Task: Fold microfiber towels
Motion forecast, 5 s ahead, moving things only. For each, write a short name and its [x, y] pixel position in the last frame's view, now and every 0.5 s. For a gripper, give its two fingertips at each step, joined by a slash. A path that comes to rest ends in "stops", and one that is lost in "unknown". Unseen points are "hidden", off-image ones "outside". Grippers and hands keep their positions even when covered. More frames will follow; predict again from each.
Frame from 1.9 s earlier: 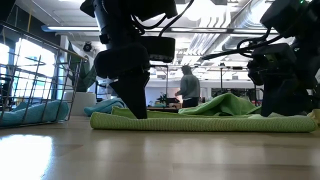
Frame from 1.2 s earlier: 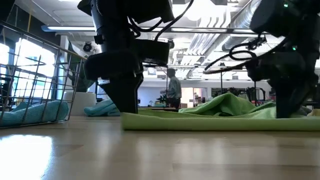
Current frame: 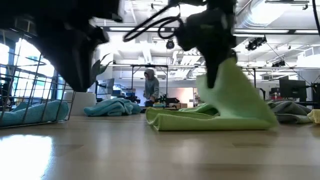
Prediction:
light green ribbed towel: [222, 106] [192, 107] [198, 111] [231, 105] [233, 103] [228, 101] [242, 94] [232, 99] [222, 106] [218, 111] [214, 116]
robot's left gripper: [92, 89]/[85, 91] [79, 74]/[70, 77] [87, 70]/[79, 73] [90, 70]/[84, 73] [91, 71]/[86, 74] [127, 61]/[125, 64] [143, 71]/[142, 73] [136, 72]/[133, 75] [132, 73]/[129, 76] [132, 73]/[128, 76] [155, 69]/[153, 72]
robot's right gripper: [212, 89]/[212, 89] [175, 89]/[175, 89] [226, 91]/[226, 91] [256, 78]/[256, 78] [216, 79]/[216, 79] [245, 79]/[245, 79] [258, 56]/[258, 56] [222, 84]/[222, 84] [201, 92]/[201, 92] [192, 87]/[196, 89] [241, 79]/[243, 78]

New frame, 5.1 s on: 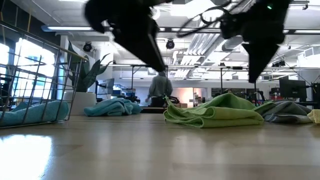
light green ribbed towel: [214, 116] [214, 116] [214, 116] [214, 116] [214, 116] [214, 116] [219, 116] [224, 116] [222, 116] [216, 116] [191, 118]
robot's left gripper: [165, 70]/[163, 72] [170, 103]/[175, 98] [164, 109]/[172, 100] [157, 113]/[171, 104] [162, 121]/[176, 112] [169, 118]/[186, 105] [177, 124]/[195, 110] [180, 121]/[191, 113] [187, 116]/[188, 115] [184, 109]/[184, 108] [164, 115]/[164, 115]
robot's right gripper: [250, 84]/[252, 83] [233, 91]/[233, 97] [228, 95]/[227, 99] [230, 97]/[229, 101] stops

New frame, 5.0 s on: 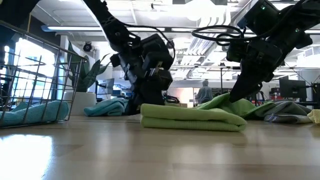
light green ribbed towel: [191, 118] [194, 118] [194, 118] [194, 118] [194, 118] [201, 119] [220, 120] [231, 120] [206, 115] [145, 96] [122, 59]
robot's left gripper: [164, 115]/[164, 115] [166, 112]/[169, 104] [146, 110]/[155, 105] [149, 114]/[166, 108] [159, 123]/[178, 116] [142, 123]/[160, 118] [170, 122]/[191, 110] [178, 132]/[186, 129] [172, 121]/[172, 121] [134, 83]/[134, 83] [119, 36]/[119, 36]

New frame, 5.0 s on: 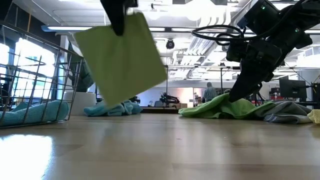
light green ribbed towel: [122, 59] hidden hidden hidden hidden hidden hidden hidden [9, 62] [16, 76] [23, 90]
robot's left gripper: [119, 36]/[119, 36] outside outside outside outside outside outside outside [17, 58]/[10, 57] [31, 59]/[20, 59] [94, 28]/[97, 26]

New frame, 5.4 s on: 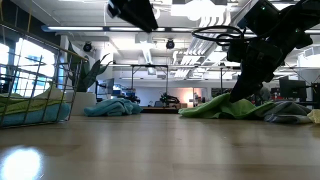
darker green towel: [226, 107] [226, 107] [226, 107] [226, 107] [226, 107] [226, 107] [226, 107] [226, 107] [226, 96] [225, 85] [223, 82]
robot's left gripper: [151, 30]/[157, 28] [146, 50]/[152, 51] [147, 45]/[153, 46] [148, 51]/[154, 53] [147, 52]/[154, 54] [147, 52]/[154, 54] [147, 52]/[154, 54] [147, 52]/[154, 54] [148, 57]/[152, 60] [193, 31]/[198, 32] [209, 14]/[216, 7]
robot's right gripper: [230, 97]/[230, 102] [230, 97]/[230, 102] [208, 82]/[211, 83] [226, 100]/[228, 100] [257, 100]/[259, 99] [264, 111]/[263, 106] [261, 106]/[260, 103] [264, 105]/[264, 105] [235, 69]/[235, 69] [230, 20]/[230, 20] [225, 12]/[225, 12]

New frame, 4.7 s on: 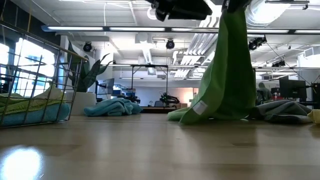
darker green towel: [225, 81] [222, 82] [218, 83] [218, 83] [213, 83] [206, 79] [193, 61] [184, 60] [174, 59] [173, 65] [183, 79]
robot's left gripper: [205, 17]/[211, 15] [206, 19]/[213, 13] [202, 61]/[211, 59] [194, 104]/[202, 107] [195, 112]/[196, 112] [165, 67]/[165, 67] [148, 5]/[148, 5] outside [148, 1]/[148, 1] [153, 18]/[153, 18] [141, 51]/[141, 51]
robot's right gripper: [230, 14]/[230, 14] [220, 11]/[220, 11] [210, 18]/[210, 18] [208, 20]/[208, 20] [209, 20]/[209, 20] [225, 25]/[225, 25] [220, 12]/[220, 12] [205, 3]/[205, 3] [200, 13]/[200, 13] [213, 23]/[213, 23] [270, 53]/[270, 53]

